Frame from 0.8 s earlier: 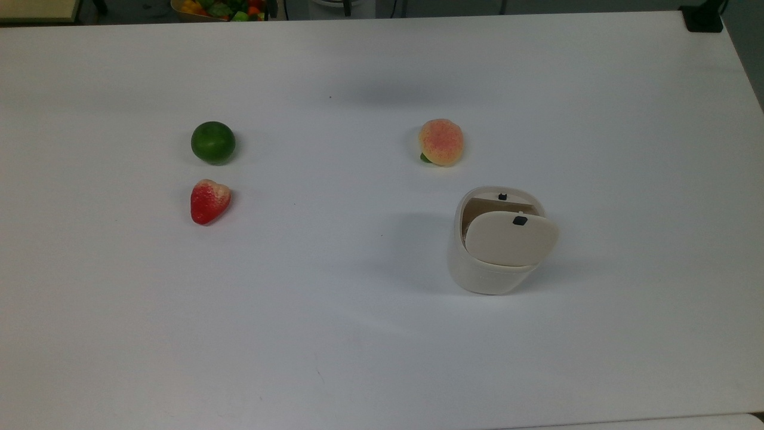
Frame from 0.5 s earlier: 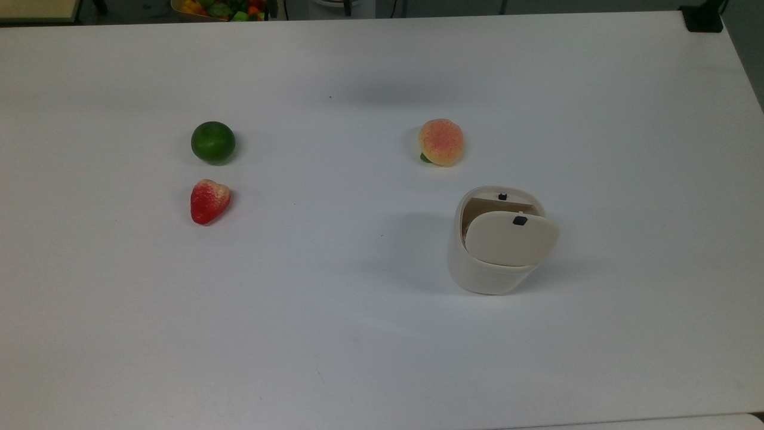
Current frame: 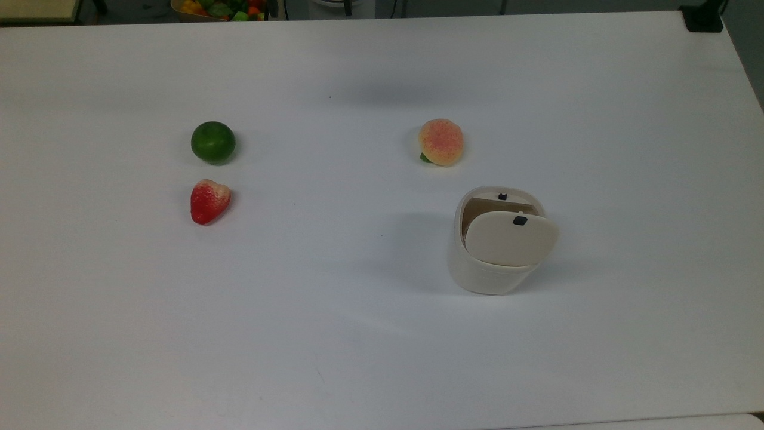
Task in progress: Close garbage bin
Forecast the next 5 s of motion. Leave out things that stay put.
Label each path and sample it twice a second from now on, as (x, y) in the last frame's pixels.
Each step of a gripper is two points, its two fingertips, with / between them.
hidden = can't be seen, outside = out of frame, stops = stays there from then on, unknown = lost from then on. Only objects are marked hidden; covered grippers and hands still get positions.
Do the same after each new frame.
gripper: (278, 15)/(345, 14) (278, 15)/(345, 14) (280, 16)/(344, 15) (304, 23)/(326, 22) (335, 38)/(336, 38) (370, 69)/(371, 69) (427, 119)/(428, 119) (459, 172)/(460, 172) (484, 204)/(484, 204) (498, 228)/(498, 228) (508, 232)/(509, 232)

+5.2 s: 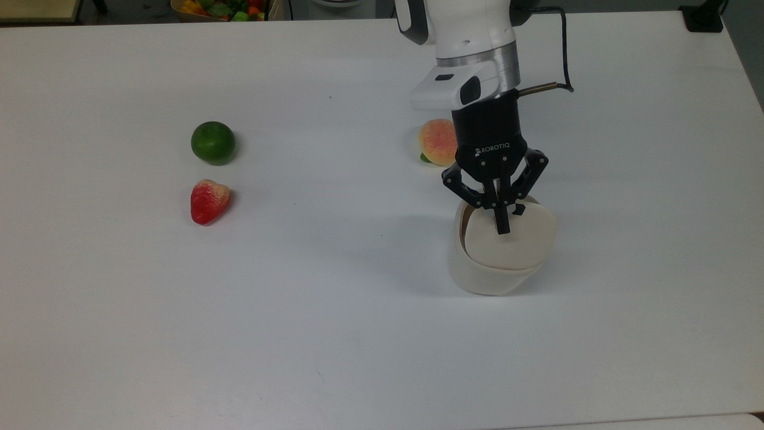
gripper: (503, 233)/(504, 232) (495, 229)/(495, 229) (502, 221)/(502, 221) (512, 217)/(512, 217) (514, 214)/(514, 214) (514, 214)/(514, 213) (510, 202)/(511, 202) (454, 129)/(489, 125) (396, 44)/(461, 45) outside outside

